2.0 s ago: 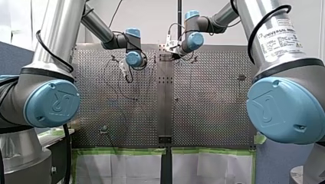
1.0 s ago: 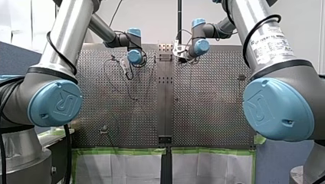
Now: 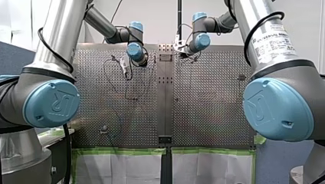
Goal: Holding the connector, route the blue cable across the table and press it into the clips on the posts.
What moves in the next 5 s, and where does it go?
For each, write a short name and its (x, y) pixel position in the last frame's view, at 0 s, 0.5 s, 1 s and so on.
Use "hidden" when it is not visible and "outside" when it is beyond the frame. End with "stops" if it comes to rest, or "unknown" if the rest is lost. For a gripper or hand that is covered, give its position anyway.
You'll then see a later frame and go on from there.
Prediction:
robot's left gripper: (145, 62) (147, 59) (154, 53) (163, 50) (166, 55) (166, 59) (168, 55) (168, 58) (166, 58) (165, 60) (163, 56)

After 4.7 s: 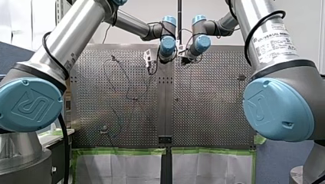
thin blue cable: (127, 92) (127, 93) (127, 95) (126, 97) (125, 100) (123, 103) stops
robot's left gripper: (164, 59) (163, 58) (164, 66) (166, 73) (164, 82) (162, 99) (165, 98) (164, 97) (163, 91) (160, 88) (159, 88)

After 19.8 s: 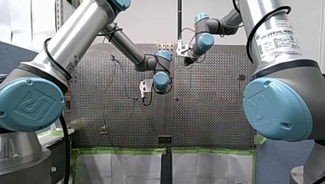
robot's right gripper: (186, 62) (186, 62) (186, 62) (186, 62) (186, 62) (186, 62) (186, 62) (186, 62) (184, 70) (184, 72) (183, 60)

